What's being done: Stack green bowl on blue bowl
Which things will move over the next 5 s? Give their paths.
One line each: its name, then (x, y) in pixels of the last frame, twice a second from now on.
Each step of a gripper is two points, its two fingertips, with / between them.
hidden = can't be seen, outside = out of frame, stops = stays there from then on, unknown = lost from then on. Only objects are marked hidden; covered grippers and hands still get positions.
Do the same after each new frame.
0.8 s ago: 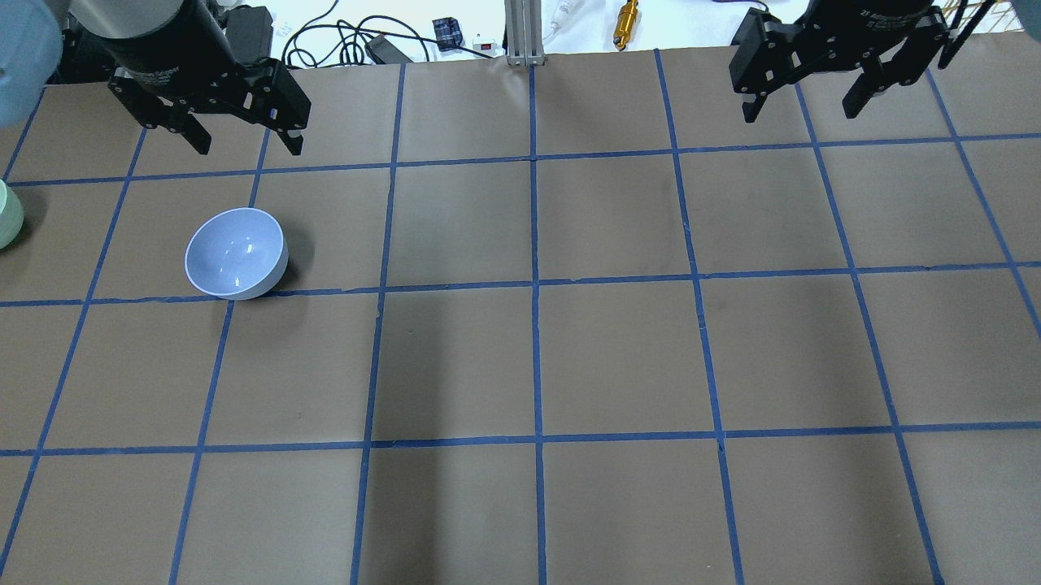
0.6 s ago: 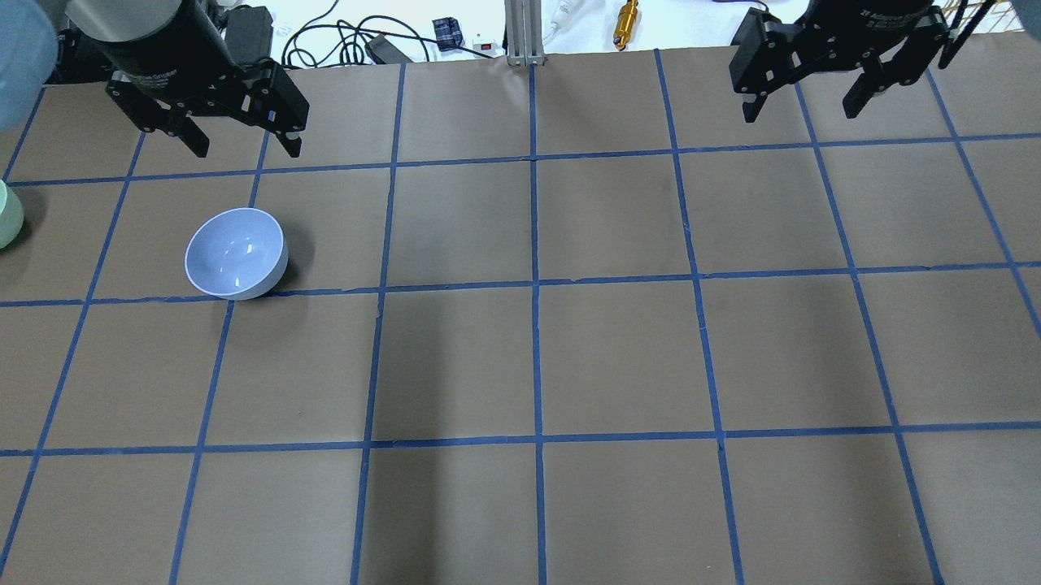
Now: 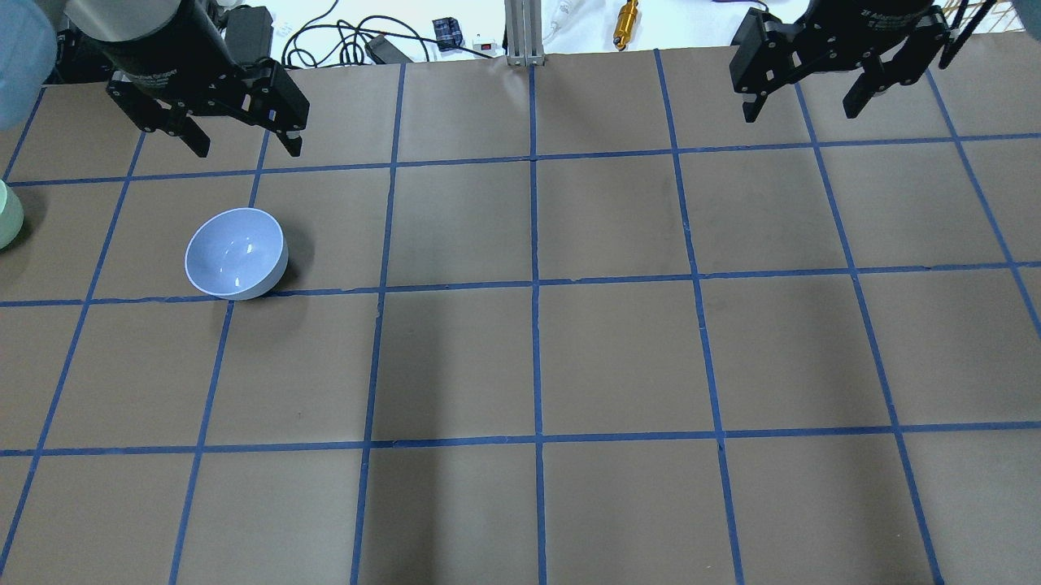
robot's left gripper: (212, 149)/(296, 148) (205, 146)/(290, 145) (184, 144)/(268, 143) (64, 148)/(139, 160) outside outside outside outside outside outside outside

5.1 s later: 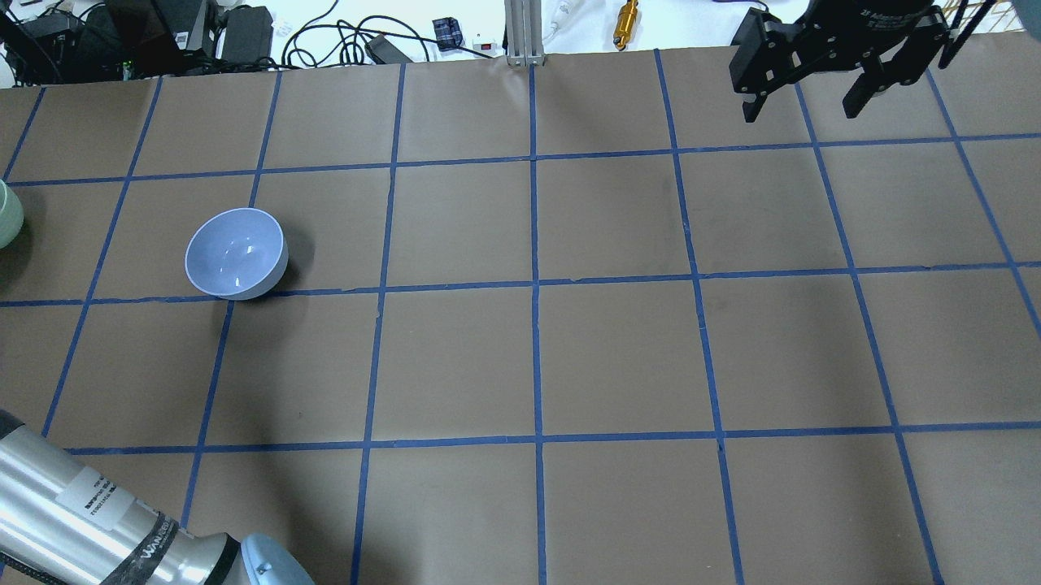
green bowl: (0, 216) (0, 212) (0, 188) (58, 190) (147, 203) (216, 228) (232, 247) stops
robot's left gripper: outside outside outside (40, 233)/(40, 236) (159, 250)/(160, 252) (220, 272)/(220, 275) (220, 262)/(225, 278) (161, 217)/(186, 266) (114, 210)/(175, 233) (231, 202)/(313, 201) (249, 187)/(333, 182)

